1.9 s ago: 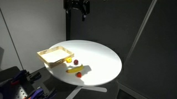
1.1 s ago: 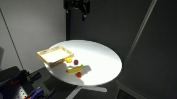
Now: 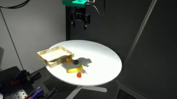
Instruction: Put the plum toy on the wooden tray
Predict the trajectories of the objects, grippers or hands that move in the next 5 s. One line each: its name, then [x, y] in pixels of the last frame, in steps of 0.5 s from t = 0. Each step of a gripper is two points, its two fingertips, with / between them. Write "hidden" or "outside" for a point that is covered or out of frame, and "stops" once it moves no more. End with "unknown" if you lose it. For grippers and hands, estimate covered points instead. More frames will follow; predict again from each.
gripper: [84, 30]/[74, 27] [86, 39]/[76, 36] [85, 44]/[76, 41] [84, 46]/[75, 44] [84, 46]/[75, 44] [83, 47]/[75, 45] [83, 50]/[74, 48] [82, 54]/[74, 52] [81, 57]/[74, 55] [81, 59]/[74, 57] [80, 61]/[73, 58]

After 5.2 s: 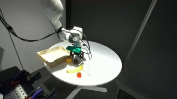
dark purple plum toy: [76, 62] [76, 62] [76, 62] [77, 62] [77, 59] [75, 55] [72, 52] [68, 51] [64, 53] [61, 52] [60, 49]
gripper: [80, 61]/[73, 59] [80, 62]/[73, 60] [79, 63]/[74, 61] [79, 62]/[75, 61] [79, 61]/[75, 59] [78, 55]/[74, 54] [74, 52]/[70, 51] [70, 51]/[66, 51] [69, 53]/[63, 52] [70, 53]/[63, 52] [71, 50]/[64, 49]

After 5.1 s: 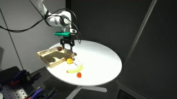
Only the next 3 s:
gripper: [71, 50]/[64, 49] [70, 48]/[63, 46] [68, 48]/[61, 46] [65, 48]/[57, 46] [61, 47]/[52, 45] [58, 44]/[49, 41] [59, 42]/[51, 39]

